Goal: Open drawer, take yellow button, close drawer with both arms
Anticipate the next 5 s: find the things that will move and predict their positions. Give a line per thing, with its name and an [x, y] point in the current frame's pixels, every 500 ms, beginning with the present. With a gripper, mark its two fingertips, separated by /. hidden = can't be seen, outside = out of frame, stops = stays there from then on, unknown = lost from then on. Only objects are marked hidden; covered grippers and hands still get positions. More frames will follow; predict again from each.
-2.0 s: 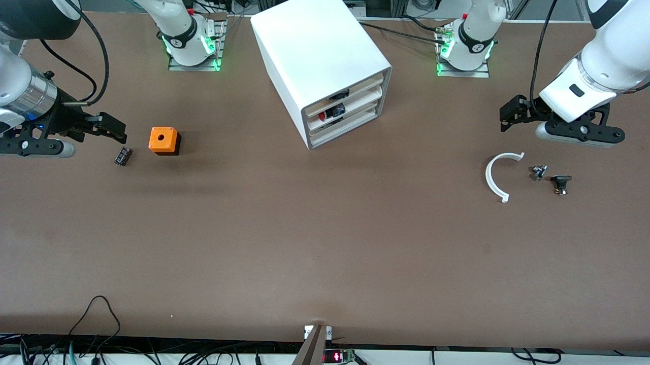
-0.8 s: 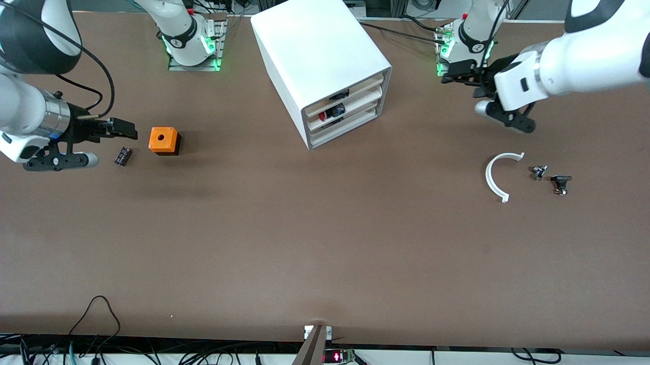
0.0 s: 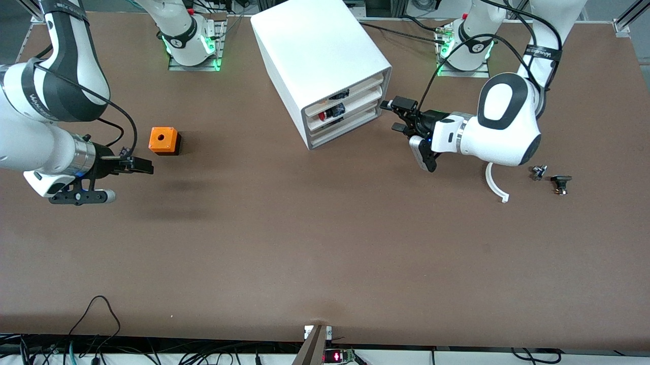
white drawer: [328, 65] [328, 65] [328, 65] [328, 65] [328, 65] [338, 80] [352, 103] stops
yellow button with black body: [337, 96] [337, 96] [337, 96] [337, 96] [337, 96] [349, 111] [366, 132] stops
robot's left gripper: [381, 105]/[391, 125] [381, 94]/[387, 115] [362, 85]/[369, 107] [360, 86]/[365, 102] [357, 88]/[359, 94] [361, 91]/[361, 95] [390, 125]/[390, 129] [393, 129]/[393, 138] [401, 123]/[405, 145] [420, 130]/[434, 149] [444, 144]/[471, 158]
robot's right gripper: [119, 171]/[150, 171] [136, 175]/[167, 177] [151, 180]/[184, 185] [159, 179]/[191, 188] [186, 173]/[216, 186] [228, 172]/[255, 191] [267, 164]/[290, 188] [315, 148]/[335, 172] [350, 117]/[370, 139] [358, 119]/[377, 141] [361, 126]/[374, 141]

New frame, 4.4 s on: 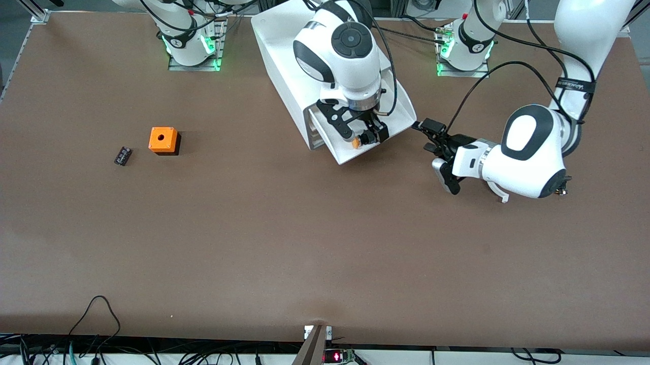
white drawer: [354, 106] [354, 106] [354, 106] [354, 106] [354, 106] [353, 105] [348, 97] [336, 79] [331, 71] [328, 65] [328, 65]
yellow button with black body: [367, 137] [367, 137] [366, 136] [338, 150] [269, 184] [203, 210] [158, 220] [144, 217] [148, 214] stops
robot's left gripper: [413, 125]/[424, 145] [442, 142]/[466, 157] [454, 148]/[483, 163] [453, 160]/[482, 172] [418, 170]/[450, 169] [387, 167]/[415, 158] [363, 146]/[391, 136] [351, 131]/[379, 122] [343, 120]/[371, 113] [341, 113]/[369, 106] [340, 111]/[368, 104]
robot's right gripper: [358, 116]/[378, 138] [359, 123]/[375, 142] [364, 129]/[373, 139] [349, 133]/[359, 142] [259, 176]/[273, 183] [199, 198]/[214, 201] [150, 214]/[164, 214] [138, 210]/[150, 211] [145, 207]/[157, 207] [129, 210]/[156, 211] [104, 200]/[134, 200]

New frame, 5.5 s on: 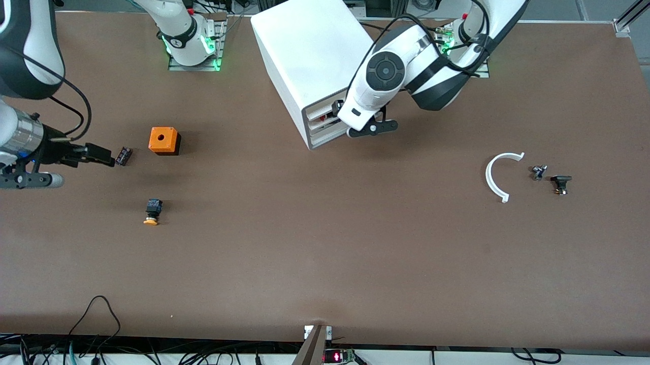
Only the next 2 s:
robot's left gripper: [342, 111]/[371, 106] [381, 129]/[414, 126] [431, 137]/[468, 142] [508, 124]/[546, 135] [524, 123]/[563, 130]
robot's right gripper: [78, 164]/[111, 163] [62, 143]/[98, 143] [42, 128]/[83, 129] [37, 131]/[79, 132] [34, 135]/[76, 136]

